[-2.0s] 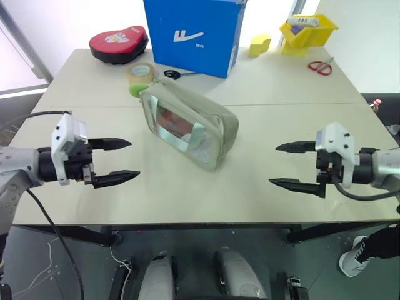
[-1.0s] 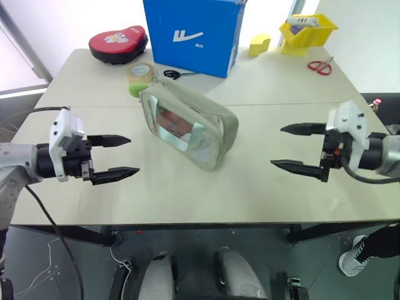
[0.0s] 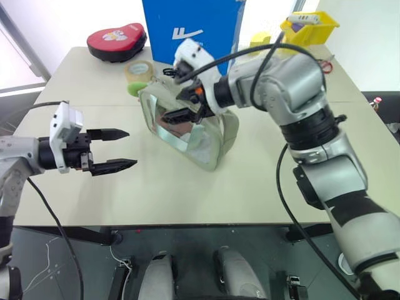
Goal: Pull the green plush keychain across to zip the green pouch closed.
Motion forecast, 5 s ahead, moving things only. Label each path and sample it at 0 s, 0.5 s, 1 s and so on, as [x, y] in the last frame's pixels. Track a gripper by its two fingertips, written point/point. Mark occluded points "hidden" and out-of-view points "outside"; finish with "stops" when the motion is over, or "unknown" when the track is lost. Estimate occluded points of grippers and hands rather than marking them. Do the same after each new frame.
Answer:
green pouch with clear window: [189, 123] [184, 124] [200, 140] [203, 145] [203, 144] stops
green plush keychain: [139, 89] [126, 94] [136, 126] [139, 132] [139, 130] [140, 131] stops
left gripper: [130, 134]/[138, 161] [130, 136]/[138, 163] [130, 135]/[138, 163] [131, 137]/[139, 165] [132, 133]/[140, 162] [134, 136]/[141, 163] [135, 136]/[142, 163] [126, 128]/[134, 154] [128, 125]/[136, 148] [130, 122]/[138, 141] [134, 120]/[138, 133]
right gripper: [176, 97]/[161, 118] [176, 109]/[174, 114] [204, 126]/[201, 134] [206, 130]/[204, 139] [207, 127]/[204, 136] [204, 127]/[202, 141] [244, 114]/[242, 143] [249, 133]/[246, 141] [248, 132]/[245, 139] stops

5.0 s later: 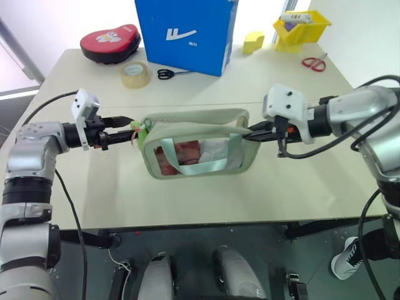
green plush keychain: [139, 134] [129, 129] [166, 113] [177, 118] [176, 116] [176, 116] [177, 116] [181, 115] [177, 109] [198, 101] [253, 96]
left gripper: [134, 120]/[138, 133] [124, 121]/[125, 126] [161, 106]/[161, 111] [165, 99]/[176, 118] [139, 98]/[146, 121] [143, 117]/[149, 132] [147, 137]/[151, 142] [151, 139]/[154, 143] [150, 139]/[153, 143] [149, 140]/[152, 144] [145, 141]/[149, 144]
right gripper: [246, 130]/[242, 137] [245, 129]/[242, 136] [242, 128]/[239, 135] [242, 128]/[239, 135] [241, 127]/[238, 134] [245, 124]/[243, 145] [249, 120]/[249, 155] [193, 88]/[191, 124] [181, 109]/[179, 118] [204, 99]/[202, 106] [261, 95]/[258, 101]

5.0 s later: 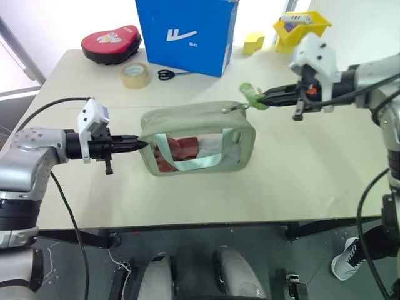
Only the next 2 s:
green pouch with clear window: [198, 138] [201, 146] [199, 145] stops
green plush keychain: [253, 96] [277, 148] [262, 157] [257, 161] [263, 153]
left gripper: [145, 141]/[149, 144] [147, 142]/[150, 147] [146, 142]/[149, 146] [146, 142]/[149, 147] [127, 131]/[134, 160]
right gripper: [261, 95]/[258, 101] [284, 146]/[282, 150] [261, 152]/[259, 157] [270, 130]/[259, 156] [277, 122]/[267, 149]

